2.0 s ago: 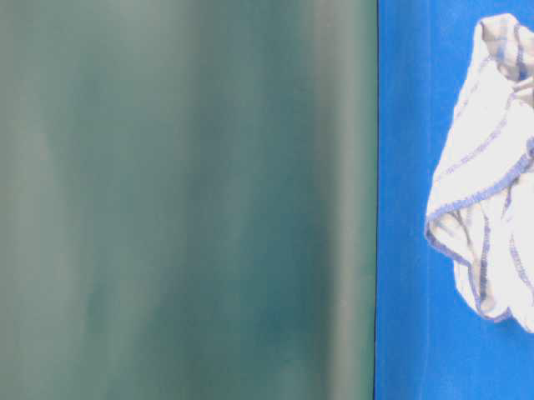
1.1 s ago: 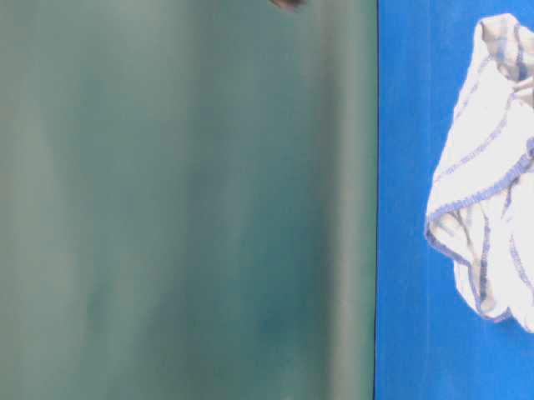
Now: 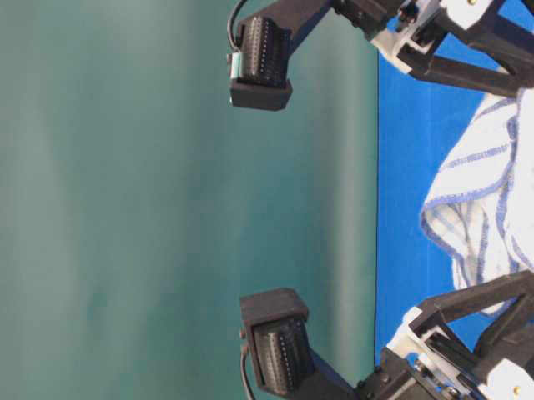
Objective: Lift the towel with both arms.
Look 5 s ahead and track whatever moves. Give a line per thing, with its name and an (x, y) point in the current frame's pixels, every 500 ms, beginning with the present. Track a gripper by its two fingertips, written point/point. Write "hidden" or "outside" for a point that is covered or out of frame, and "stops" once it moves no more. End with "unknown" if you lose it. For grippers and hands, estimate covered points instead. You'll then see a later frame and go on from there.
white towel with blue stripes: (496, 192) (496, 197) (391, 211) (175, 212) (47, 221) (138, 215) (392, 179) (496, 173) stops
left gripper: (532, 277)/(532, 312) (519, 292)/(532, 296) (370, 311)/(374, 318) (142, 312)/(144, 318) (23, 315)/(25, 321) outside outside (165, 297)/(179, 308) (397, 270)/(435, 307) (523, 272)/(532, 322) (532, 281)/(532, 310)
right gripper: (522, 88)/(532, 73) (529, 95)/(532, 91) (356, 111)/(364, 103) (118, 109)/(124, 102) (0, 107)/(3, 98) outside outside (122, 134)/(133, 126) (367, 112)/(391, 93) (522, 74)/(532, 50) (532, 84)/(532, 67)

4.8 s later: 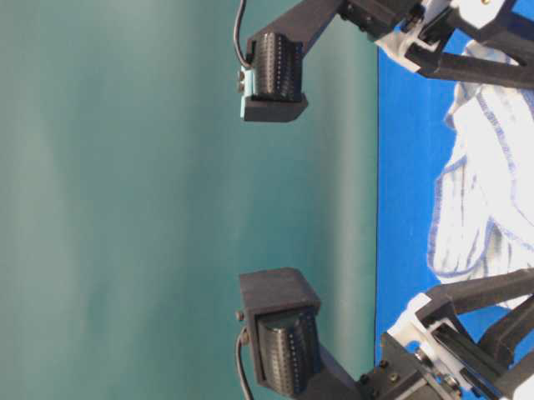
white towel with blue stripes: (496, 173) (496, 178) (374, 218) (187, 231) (84, 229) (70, 228) (209, 145) (432, 130) (489, 133) stops
left gripper: (532, 273)/(532, 317) (532, 295)/(532, 299) (308, 308)/(321, 315) (55, 317)/(60, 323) outside outside outside (86, 297)/(94, 302) (222, 254)/(244, 267) (370, 222)/(401, 232) (500, 200)/(532, 204)
right gripper: (532, 82)/(532, 58) (530, 89)/(532, 83) (299, 123)/(304, 117) (58, 140)/(63, 133) outside outside outside (60, 128)/(73, 123) (222, 83)/(237, 76) (391, 39)/(399, 34) (532, 2)/(532, 0)

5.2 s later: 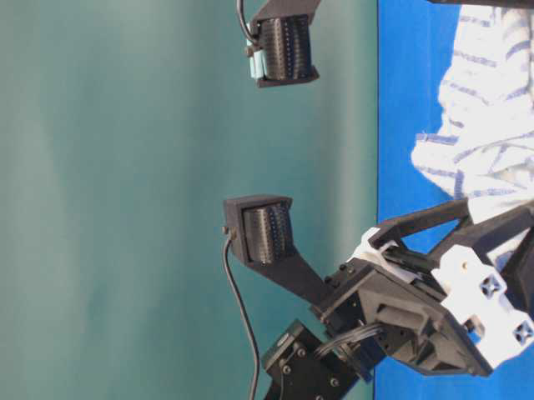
white towel with blue stripes: (489, 133) (489, 135) (378, 182) (157, 248) (38, 270) (139, 259) (304, 240) (456, 223) (492, 218) stops
left gripper: (503, 198)/(532, 203) (508, 213)/(516, 220) (286, 282)/(291, 290) outside outside outside outside (159, 318)/(164, 352) (311, 324)/(327, 365) (488, 331)/(491, 376) (531, 327)/(532, 357)
right gripper: (532, 3)/(532, 0) (532, 7)/(532, 2) (290, 111)/(296, 105) (45, 173)/(52, 167) outside outside outside (114, 159)/(126, 153) (279, 130)/(289, 117) (481, 92)/(484, 74) (529, 90)/(532, 81)

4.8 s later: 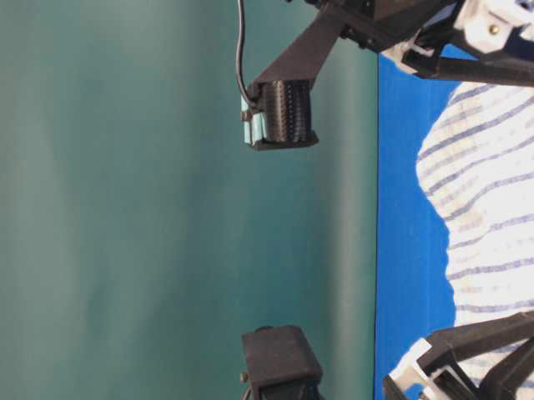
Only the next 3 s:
white towel with blue stripes: (492, 218) (492, 218) (349, 253) (107, 266) (237, 212) (377, 157) (467, 121)
left gripper: (532, 315)/(532, 358) (526, 349)/(532, 356) (238, 336)/(243, 346) outside outside outside outside
right gripper: (532, 82)/(532, 71) (521, 104)/(529, 99) (247, 130)/(254, 124) outside outside outside outside

